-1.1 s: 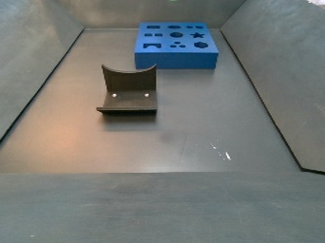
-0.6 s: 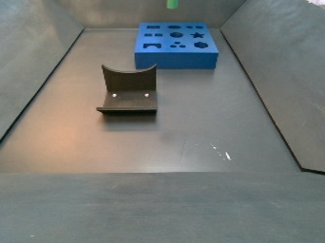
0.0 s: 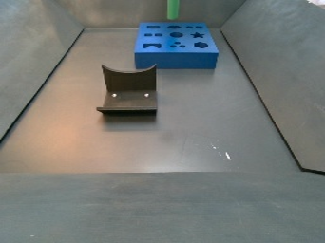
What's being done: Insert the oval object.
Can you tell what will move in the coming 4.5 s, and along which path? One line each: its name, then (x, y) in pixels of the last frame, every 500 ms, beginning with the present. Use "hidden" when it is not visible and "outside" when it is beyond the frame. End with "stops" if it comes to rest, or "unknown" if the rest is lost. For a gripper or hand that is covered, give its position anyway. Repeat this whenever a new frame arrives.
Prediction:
green oval peg: (173, 9) (174, 10) (175, 10) (177, 11) (178, 13) (177, 13) (174, 14) (179, 14) stops

